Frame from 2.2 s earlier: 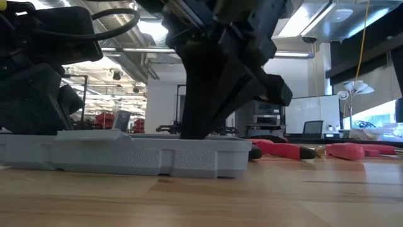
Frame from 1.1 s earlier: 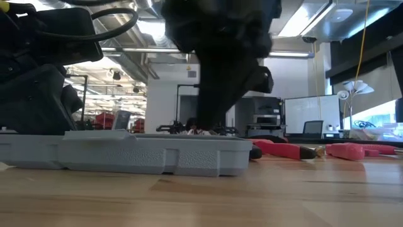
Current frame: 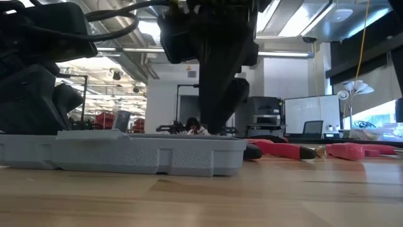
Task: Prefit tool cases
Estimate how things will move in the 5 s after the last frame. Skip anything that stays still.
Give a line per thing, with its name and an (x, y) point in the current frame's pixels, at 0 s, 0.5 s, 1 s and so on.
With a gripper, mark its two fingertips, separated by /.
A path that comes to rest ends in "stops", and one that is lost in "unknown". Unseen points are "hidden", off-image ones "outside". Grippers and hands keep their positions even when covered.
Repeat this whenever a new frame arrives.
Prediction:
gray plastic tool case: (115, 153) (123, 153) (133, 152) (133, 151) (133, 152) (143, 153) (120, 155) (93, 157) (87, 154) (98, 149) (117, 149)
black electrical tape roll: hidden hidden hidden hidden hidden (203, 115) (218, 121) (234, 131) (235, 147) stops
pliers with pink and black handles: (280, 151) (280, 151) (280, 151) (280, 151) (281, 151) (315, 154) (324, 154) stops
robot's left gripper: (71, 166)/(71, 166) (88, 164)/(88, 164) (94, 163)/(94, 163) (95, 163)/(95, 163) (95, 163)/(95, 163) (97, 163)/(97, 163) (30, 186)/(30, 186) outside (3, 180)/(3, 180) (59, 163)/(59, 163) (79, 165)/(79, 165)
robot's right gripper: (208, 110)/(216, 131) (210, 146)/(211, 160) (218, 144)/(218, 153) (230, 157)/(224, 161) (223, 156)/(223, 156) (201, 99)/(201, 99) (220, 102)/(220, 102) (241, 116)/(241, 116) (255, 102)/(255, 102) (207, 65)/(207, 72) (179, 102)/(193, 117)

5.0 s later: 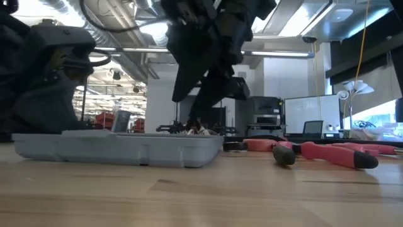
gray plastic tool case: (117, 149) (147, 149) (147, 149) (139, 149) (128, 150) (119, 152) (122, 151) (113, 151) (120, 151) (108, 151) (98, 152)
black electrical tape roll: (235, 147) (258, 148) stops
robot's left gripper: (79, 165)/(79, 165) (118, 108)/(118, 108) (124, 120)/(124, 120) (106, 142)/(106, 142) (93, 160)/(93, 160) (98, 162)/(98, 162) (98, 161)/(98, 161) (100, 160)/(100, 160) (98, 161)/(98, 161) (88, 156)/(88, 156) (79, 156)/(75, 155)
robot's right gripper: (179, 102)/(193, 117) (175, 78)/(189, 96) (211, 101)/(212, 102) (213, 134)/(213, 134) (207, 138)/(207, 138) (202, 148)/(202, 148) (195, 153)/(195, 153) (167, 147)/(167, 147) (127, 87)/(127, 87) (152, 90)/(154, 91) (137, 87)/(164, 111)

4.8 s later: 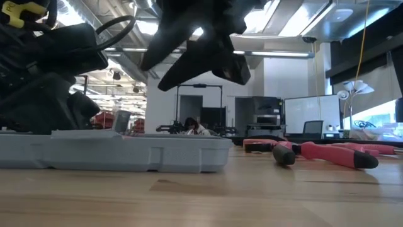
gray plastic tool case: (101, 151) (93, 152) (91, 152) (91, 152) (104, 152) (117, 153) (133, 154) (148, 156) (156, 155) (164, 153) (122, 152)
hex key set in pink holder: hidden hidden hidden hidden hidden hidden hidden (163, 113) (207, 76) (251, 38) (244, 63)
robot's left gripper: (81, 156)/(80, 156) (71, 153)/(64, 150) (46, 91)/(37, 86) outside outside (11, 170)/outside (24, 169)/(14, 168) (26, 162)/(17, 160) (61, 89)/(53, 84) (161, 73)/(161, 72) (146, 141)/(146, 141)
robot's right gripper: (148, 75)/(163, 91) (134, 92)/(160, 113) (138, 75)/(160, 97) (139, 84)/(160, 111) (133, 87)/(154, 116) (127, 123)/(148, 145) (138, 136)/(148, 143) (144, 103)/(144, 103) (201, 53)/(201, 53) (242, 32)/(242, 32) (244, 26)/(244, 26)

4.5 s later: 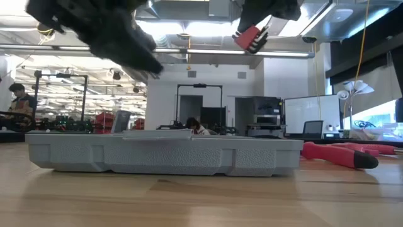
gray plastic tool case: (164, 153) (122, 152) (80, 150) (38, 149) (27, 148) (28, 148) (35, 155) (22, 152) (22, 147) (44, 143) (44, 121)
hex key set in pink holder: (251, 38) (244, 63) (237, 88) (229, 112) (237, 134) (219, 151) stops
robot's left gripper: (161, 73)/(161, 72) (146, 141)/(146, 141) (27, 163)/(27, 163) outside outside outside outside (57, 94)/(57, 94) (57, 123)/(57, 123) (110, 146)/(110, 146) (88, 156)/(88, 156)
robot's right gripper: (242, 32)/(242, 32) (244, 26)/(244, 26) (248, 48)/(248, 48) (228, 104)/(228, 104) (233, 115)/(239, 121) (214, 97)/(230, 118) (219, 95)/(233, 116) (206, 75)/(218, 99) (211, 65)/(225, 91) (217, 57)/(232, 85) (218, 58)/(232, 85)

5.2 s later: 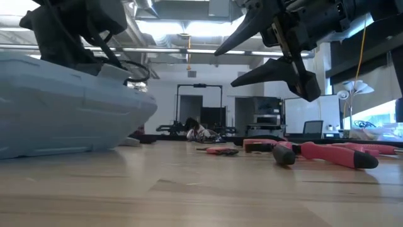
gray plastic tool case: (44, 112) (58, 131) (66, 143) stops
robot's left gripper: (87, 156)/(87, 156) (110, 121)/(110, 121) (112, 70)/(112, 70) (105, 67)/(105, 67) (102, 65)/(102, 65) (95, 69)/(95, 69) (90, 70)/(90, 70) (88, 69)/(88, 69) (80, 68)/(80, 68) stops
robot's right gripper: (218, 58)/(232, 84) (220, 38)/(233, 66) (240, 88)/(241, 89) (245, 134)/(245, 134) (241, 148)/(241, 148) (241, 142)/(241, 142) (237, 154)/(237, 154) (237, 155)/(237, 155) (233, 98)/(233, 98) (266, 124)/(266, 124) (259, 143)/(259, 143)

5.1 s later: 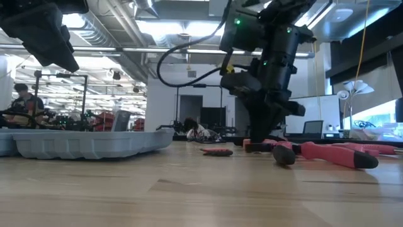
black electrical tape roll: (258, 148) (257, 148) (249, 148) (247, 149) (253, 150) (258, 151) (258, 151) (258, 151) (258, 151) (258, 151) (253, 150)
hex key set in pink holder: (217, 152) (217, 152) (217, 152) (217, 152) (214, 152) (212, 153) (212, 153) (203, 152) (190, 152) stops
robot's left gripper: (78, 70)/(78, 70) (77, 71)/(77, 71) (76, 72)/(76, 72) (76, 72)/(76, 72) (76, 72)/(76, 72) (76, 72)/(76, 72) (67, 72)/(67, 72) stops
robot's right gripper: (256, 146)/(256, 146) (255, 148)/(255, 148) (244, 145)/(244, 145) (227, 137)/(227, 137) (231, 151)/(231, 151) (219, 143)/(219, 143) (230, 146)/(230, 146) (229, 157)/(229, 157) (211, 158)/(211, 158) (246, 127)/(246, 127) (273, 137)/(273, 137)

